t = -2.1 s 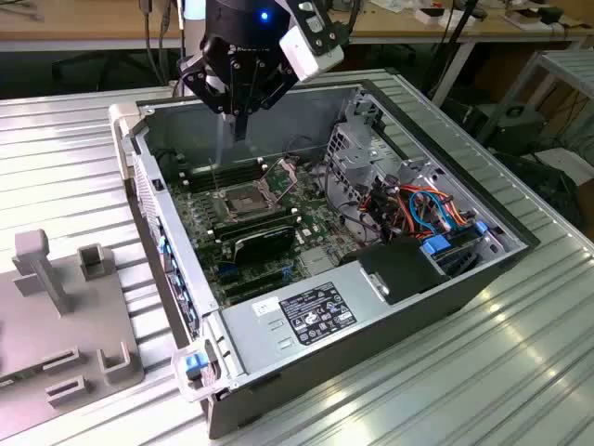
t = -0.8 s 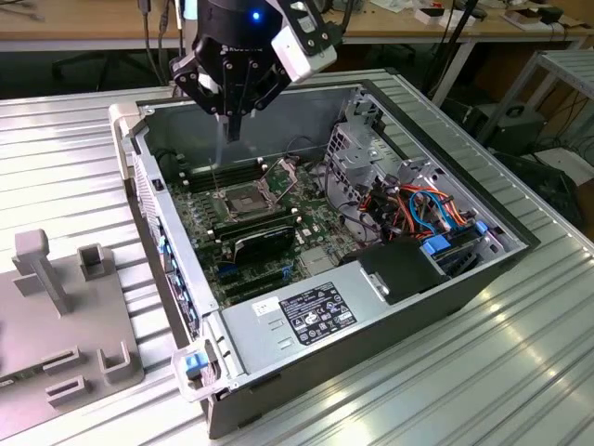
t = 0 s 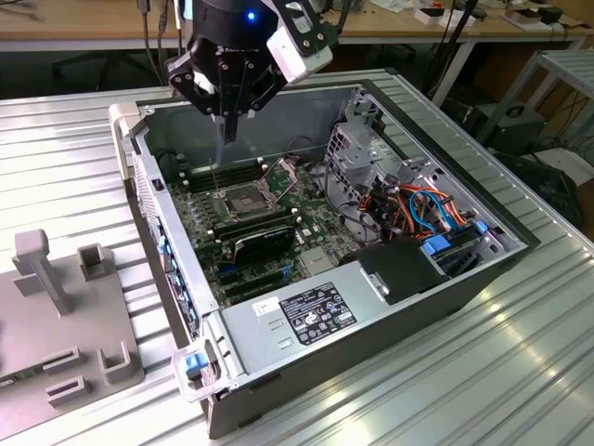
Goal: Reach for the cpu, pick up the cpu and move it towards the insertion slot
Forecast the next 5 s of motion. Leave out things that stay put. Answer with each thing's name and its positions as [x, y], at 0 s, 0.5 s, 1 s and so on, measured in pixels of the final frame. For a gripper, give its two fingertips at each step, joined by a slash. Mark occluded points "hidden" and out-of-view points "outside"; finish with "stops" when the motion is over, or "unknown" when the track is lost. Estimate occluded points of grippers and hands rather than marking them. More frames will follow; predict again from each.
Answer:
black robot gripper: [226, 142]/[233, 141] [224, 143]/[231, 142] [222, 143]/[228, 142] [219, 143]/[226, 142] [217, 144]/[223, 143] [214, 144]/[221, 143] [211, 145]/[218, 144] [208, 145]/[215, 144] [205, 146]/[212, 145] [202, 147]/[209, 146] [198, 147]/[204, 146]

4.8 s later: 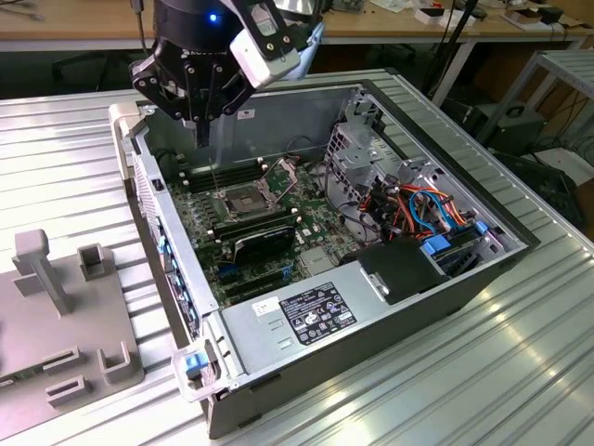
black robot gripper: [200, 147]/[206, 146] [195, 148]/[201, 147] [190, 149]/[196, 148] [183, 151]/[189, 150] [172, 153]/[178, 152] [159, 156]/[166, 154] [151, 158]/[158, 156] [144, 159]/[151, 157] [136, 161]/[143, 159] [128, 162]/[135, 160] [120, 164]/[128, 162]

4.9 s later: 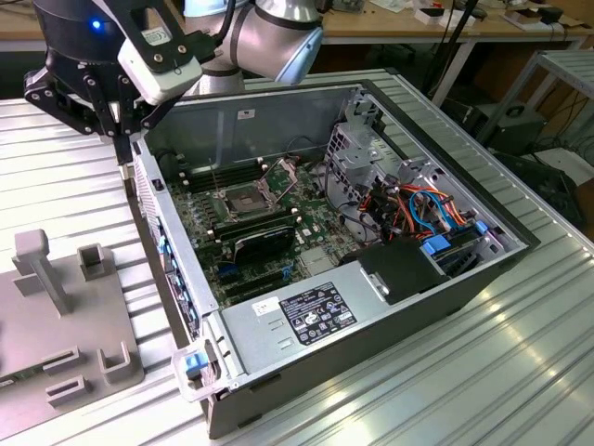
black robot gripper: [122, 164]/[129, 162] [116, 166]/[123, 164] [108, 167]/[116, 166] [99, 169]/[108, 167] [90, 171]/[99, 169] [82, 173]/[90, 171] [73, 175]/[81, 173] [64, 177]/[72, 175] [54, 179]/[63, 177] [45, 181]/[53, 179] [35, 184]/[43, 181]

